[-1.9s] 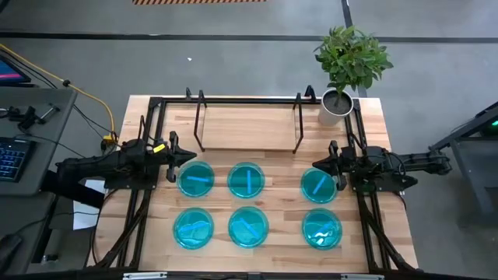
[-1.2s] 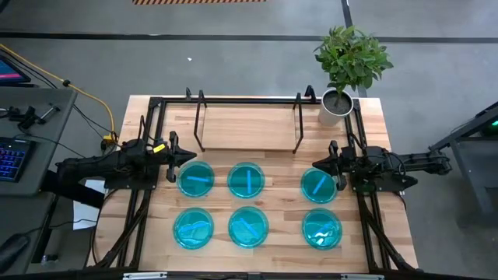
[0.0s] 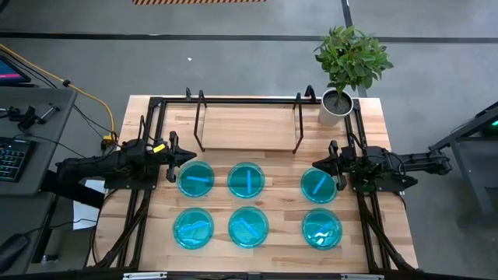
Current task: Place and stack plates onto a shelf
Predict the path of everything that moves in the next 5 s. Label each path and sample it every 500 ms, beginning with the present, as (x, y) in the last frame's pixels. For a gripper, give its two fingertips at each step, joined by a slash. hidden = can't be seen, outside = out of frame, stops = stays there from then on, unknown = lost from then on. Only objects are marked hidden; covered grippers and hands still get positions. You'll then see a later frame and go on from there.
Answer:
robot's right gripper: (313, 164)/(313, 164) (313, 164)/(313, 164) (313, 164)/(313, 164) (318, 147)/(318, 147) (302, 153)/(302, 153) (276, 154)/(276, 153) (267, 175)/(272, 171) (258, 179)/(263, 176) (260, 175)/(260, 174) (264, 160)/(264, 160) (271, 168)/(272, 168)

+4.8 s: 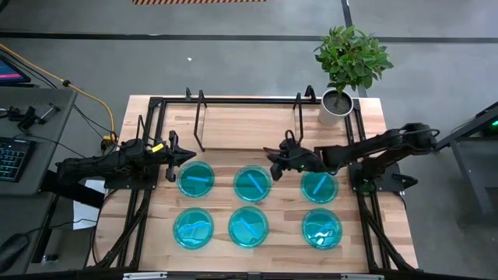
teal translucent plate: (252, 184) (252, 184) (252, 184) (251, 184) (249, 181) (245, 166) (231, 135) (227, 128) (225, 127) stops
robot's right gripper: (268, 157)/(268, 157) (270, 175)/(273, 173) (259, 174)/(265, 170) (258, 171)/(260, 169) (258, 166)/(258, 166) (256, 149)/(256, 149) (243, 121)/(243, 121) (241, 115)/(241, 115) (240, 117)/(240, 117) (236, 116)/(240, 114) (244, 122)/(245, 121)

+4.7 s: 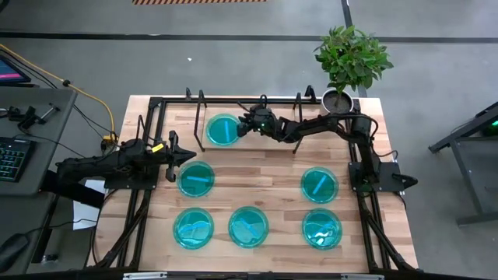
robot's left gripper: (196, 154)/(196, 154) (196, 154)/(196, 154) (196, 154)/(196, 154) (196, 154)/(196, 154) (196, 154)/(196, 154) (196, 154)/(196, 154) (196, 153)/(196, 153) (196, 153)/(196, 153) (206, 159)/(205, 165) (217, 184)/(216, 190) (214, 191)/(216, 197)
robot's right gripper: (240, 118)/(244, 116) (247, 121)/(248, 121) (247, 129)/(247, 129) (243, 129)/(243, 129) (241, 127)/(241, 127) (256, 133)/(256, 133) (264, 151)/(264, 151) stops

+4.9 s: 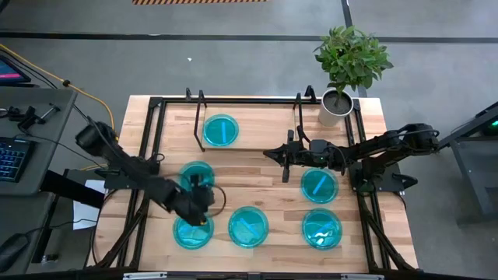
teal translucent plate: (195, 179) (195, 179) (195, 179) (195, 178) (194, 175) (198, 169) (219, 171) (239, 157) (258, 133) (266, 129) (264, 127)
robot's left gripper: (214, 194)/(214, 200) (211, 188)/(213, 194) (211, 187)/(214, 192) (209, 185)/(211, 189) (208, 178)/(210, 183) (208, 182)/(208, 182) (218, 190)/(218, 190) (237, 171)/(237, 171) (254, 150)/(254, 150) (266, 144)/(266, 144) (263, 142)/(263, 142)

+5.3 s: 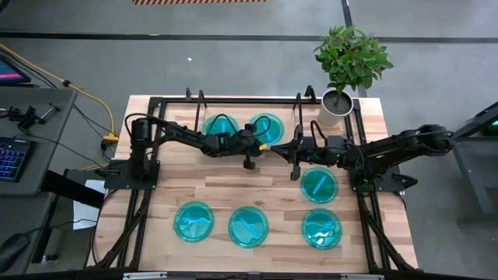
robot's left gripper: (264, 145)/(264, 145) (265, 142)/(265, 145) (255, 133)/(255, 139) (237, 128)/(239, 133) (234, 128)/(234, 128) (235, 126)/(235, 126) (238, 124)/(238, 124) (243, 141)/(243, 141) (233, 147)/(233, 147) (231, 154)/(231, 154) (231, 154)/(231, 154)
robot's right gripper: (271, 148)/(271, 148) (271, 148)/(271, 148) (271, 148)/(271, 148) (271, 149)/(271, 149) (271, 144)/(271, 144) (271, 145)/(271, 145) (271, 145)/(271, 145) (270, 147)/(270, 147) (268, 176)/(269, 172) (259, 211)/(262, 204) (256, 215)/(260, 209)

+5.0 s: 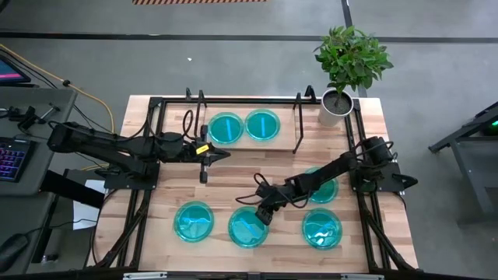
teal translucent plate: (248, 227) (247, 223) (247, 220) (246, 216) (247, 140) (263, 119) (264, 126) stops
robot's left gripper: (231, 154)/(231, 154) (231, 154)/(231, 154) (230, 148)/(230, 148) (231, 151)/(231, 151) (230, 156)/(230, 156) (230, 156)/(230, 156) (230, 156)/(230, 156) (230, 157)/(230, 157) (230, 155)/(230, 155) (230, 155)/(230, 155) (229, 166)/(229, 167)
robot's right gripper: (256, 215)/(260, 209) (260, 213)/(260, 212) (259, 212)/(259, 212) (254, 196)/(254, 196) (263, 123)/(263, 123) (275, 105)/(275, 105) (271, 109)/(271, 109) (263, 115)/(263, 115) (252, 152)/(252, 152) (260, 157)/(260, 157) (259, 156)/(259, 156)

